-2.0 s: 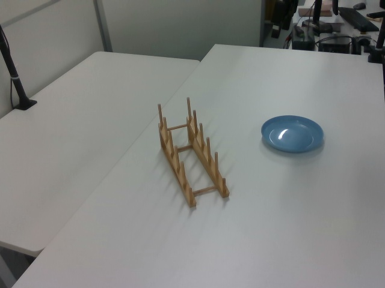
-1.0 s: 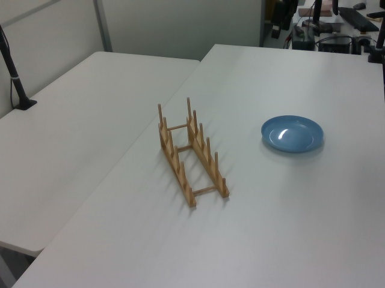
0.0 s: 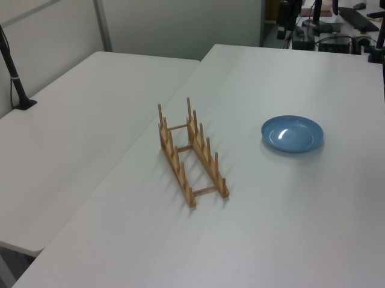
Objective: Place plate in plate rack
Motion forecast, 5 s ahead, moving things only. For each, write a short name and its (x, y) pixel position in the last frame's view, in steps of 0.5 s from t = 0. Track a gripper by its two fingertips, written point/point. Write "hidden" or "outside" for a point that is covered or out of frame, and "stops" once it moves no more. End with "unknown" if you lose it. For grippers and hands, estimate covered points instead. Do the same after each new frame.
blue plate: (292, 134) (292, 134) (292, 134) (292, 134) (292, 134) (288, 133) (273, 129) (261, 116) (237, 85) (219, 83) (207, 85)
robot gripper: (281, 38)/(290, 30) (302, 36)/(304, 28) (294, 63)/(297, 53) (286, 98)/(289, 87) (282, 119)/(284, 109) (279, 120)/(280, 116) (274, 112)/(275, 109) (266, 96)/(268, 94) (248, 65)/(250, 63) (234, 61)/(235, 58) (226, 60)/(226, 57)

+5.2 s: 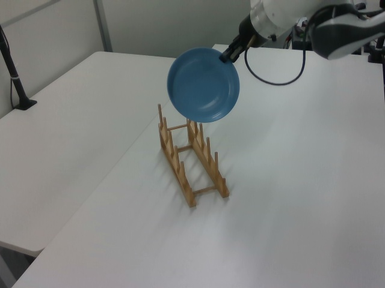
blue plate: (203, 85) (190, 95) (184, 110) (183, 119) (186, 130) (193, 142) (196, 146) stops
robot gripper: (223, 60)/(223, 57) (210, 66)/(209, 63) (204, 82)/(203, 78) (204, 92)/(204, 88) (206, 102)/(207, 98) (205, 113)/(209, 104) (201, 114)/(212, 96) (198, 107)/(216, 83) (222, 82)/(232, 71) (264, 59)/(288, 46) (290, 42)/(307, 33)

